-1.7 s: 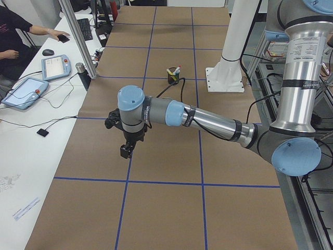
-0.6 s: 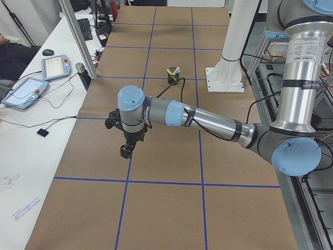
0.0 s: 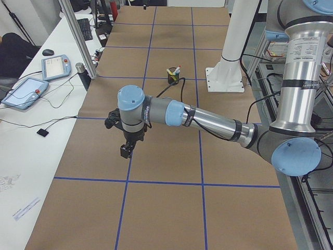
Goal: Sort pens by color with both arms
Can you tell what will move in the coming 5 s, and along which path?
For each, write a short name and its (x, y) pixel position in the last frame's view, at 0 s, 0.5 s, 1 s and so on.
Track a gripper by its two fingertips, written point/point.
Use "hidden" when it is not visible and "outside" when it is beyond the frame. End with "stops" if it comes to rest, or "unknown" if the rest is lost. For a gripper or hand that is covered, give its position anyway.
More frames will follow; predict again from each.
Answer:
robot's left gripper: (129, 157)/(141, 141) (130, 157)/(141, 142) (132, 159)/(143, 143) (133, 160)/(144, 144) (136, 163)/(146, 147) (137, 164)/(147, 148) stops
robot's right gripper: (145, 10)/(148, 7) (144, 19)/(146, 15) (145, 24)/(146, 19) (149, 34)/(147, 29) (155, 44)/(152, 38) (158, 54)/(153, 48) (159, 59)/(153, 53) (165, 62)/(161, 55) (166, 63)/(165, 56) (170, 67)/(170, 59) (172, 68)/(174, 60)

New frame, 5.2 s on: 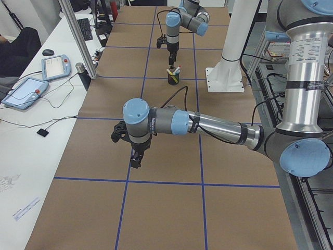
robot's right gripper: (172, 68)/(174, 61) (175, 70)/(178, 64) (174, 71)/(179, 65) (175, 71)/(180, 66) (178, 72)/(182, 67) (179, 73)/(183, 68) (179, 74)/(183, 69) stops

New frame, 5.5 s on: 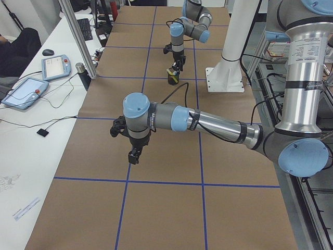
blue marker pen: (174, 74) (174, 74) (174, 74) (175, 74) (176, 69) (176, 62) (176, 55) (165, 54) (154, 53) (147, 56) (146, 65)
robot's left gripper: (136, 162)/(145, 145) (136, 162)/(145, 145) (136, 162)/(145, 145) (136, 162)/(145, 145) (136, 162)/(145, 145) (137, 161)/(145, 144) (136, 158)/(144, 141) (134, 149)/(141, 133) (133, 132)/(139, 117) (139, 111)/(142, 97) (142, 98)/(144, 85)
robot's right gripper: (179, 74)/(181, 71) (178, 74)/(181, 71) (178, 73)/(179, 72) (178, 72)/(180, 71) (180, 66)/(182, 65) (183, 59)/(184, 58) (180, 52)/(182, 51) (171, 46)/(173, 45) (159, 47)/(160, 46) (149, 56)/(150, 55) (148, 65)/(148, 64)

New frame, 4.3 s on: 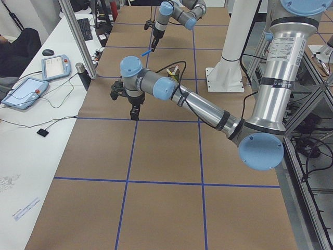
blue marker pen: (147, 53) (147, 61) (146, 70) (146, 73) stops
robot's left gripper: (137, 119)/(141, 104) (141, 101)/(144, 87) (142, 97)/(145, 84) (143, 94)/(145, 81) (154, 81)/(150, 69) (166, 68)/(157, 60) (175, 64)/(165, 59) (172, 66)/(165, 60) (174, 68)/(168, 63) (179, 68)/(172, 63) (179, 70)/(173, 65)
robot's right gripper: (152, 52)/(153, 51) (147, 62)/(147, 61) (149, 68)/(150, 66) (148, 66)/(149, 61) (149, 59)/(150, 53) (151, 52)/(151, 47) stops

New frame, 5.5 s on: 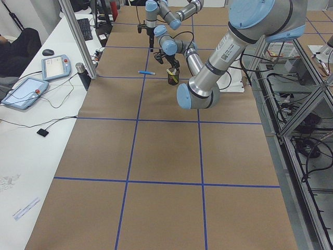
white marker with red cap: (174, 72) (174, 72) (174, 72) (174, 72) (174, 72) (175, 72) (177, 67) (173, 62) (156, 63) (141, 64) (141, 68)
robot's left gripper: (178, 71)/(174, 67) (179, 70)/(175, 66) (180, 70)/(177, 66) (180, 69)/(177, 67) (179, 69)/(177, 67) (179, 68)/(178, 67) (182, 63)/(181, 62) (181, 56)/(180, 55) (166, 56)/(165, 54) (148, 62)/(148, 60) (140, 67)/(140, 65)

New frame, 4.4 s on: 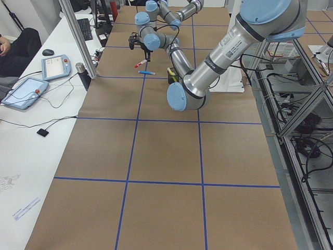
white marker with red cap: (140, 64) (141, 67) (142, 71) (142, 75) (145, 76) stops
robot's left gripper: (149, 61)/(149, 60) (140, 67)/(140, 65) (144, 72)/(144, 70) (149, 74)/(150, 72) (148, 73)/(150, 66) (141, 75)/(144, 65) (139, 85)/(143, 75) (133, 88)/(138, 78) (128, 89)/(134, 79) (125, 91)/(131, 81) (124, 94)/(130, 84)
robot's right gripper: (152, 52)/(152, 47) (152, 52)/(152, 47) (151, 51)/(151, 46) (150, 50)/(150, 45) (149, 49)/(150, 44) (146, 50)/(149, 46) (146, 53)/(152, 49) (149, 54)/(158, 51) (158, 58)/(167, 54) (161, 58)/(171, 55) (165, 65)/(176, 61)

